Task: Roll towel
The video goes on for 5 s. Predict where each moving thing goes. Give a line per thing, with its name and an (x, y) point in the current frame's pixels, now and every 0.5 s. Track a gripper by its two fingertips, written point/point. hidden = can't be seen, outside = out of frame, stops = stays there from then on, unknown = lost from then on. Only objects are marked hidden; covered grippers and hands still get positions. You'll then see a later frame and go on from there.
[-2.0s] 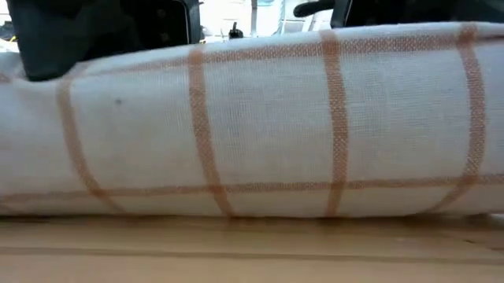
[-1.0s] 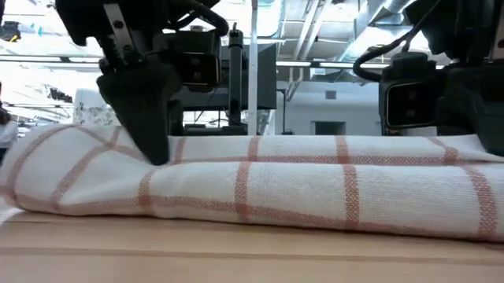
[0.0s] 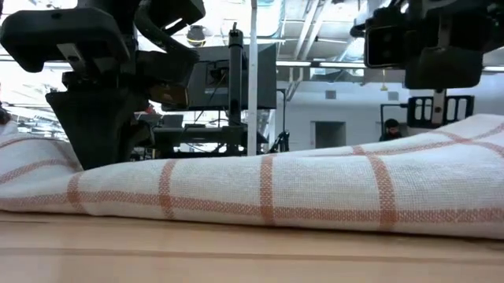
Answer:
white towel with orange checks: (266, 186) (266, 186) (256, 187) (239, 189) (236, 186) (234, 185) (217, 184) (207, 177) (218, 175) (215, 174) (206, 175)
robot's left gripper: (117, 179)/(110, 173) (121, 177)/(115, 171) (120, 170)/(114, 163) (103, 121)/(96, 114) (98, 38)/(92, 22) (42, 112)/(23, 98) (107, 144)/(99, 138) (149, 169)/(145, 170) (171, 147)/(169, 147) (124, 145)/(122, 143) (97, 167)/(95, 167)
robot's right gripper: (434, 17)/(431, 51) outside/(389, 15) (445, 177)/(445, 179) outside outside (354, 127)/(354, 127) (389, 201)/(389, 201) (337, 192)/(337, 192) (320, 168)/(320, 168) (316, 163)/(316, 163) (329, 174)/(329, 174)

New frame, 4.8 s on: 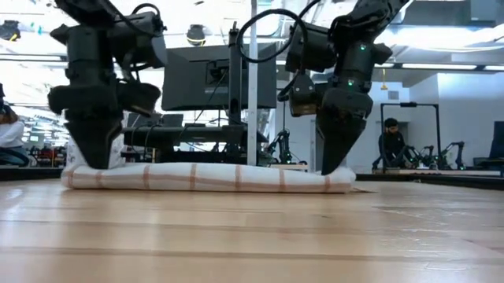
robot's left gripper: (99, 169)/(97, 169) (135, 106)/(134, 102) (152, 40)/(152, 39) (143, 34)/(143, 34) (139, 51)/(139, 51) (151, 35)/(151, 35) (161, 14)/(161, 13) (138, 49)/(138, 48) (125, 41)/(125, 41) (128, 59)/(127, 59) (128, 60)/(127, 60)
robot's right gripper: (327, 177)/(327, 177) (319, 127)/(319, 127) (321, 17)/(321, 17) (369, 59)/(369, 59) (380, 82)/(380, 82) (390, 89)/(390, 89) stops

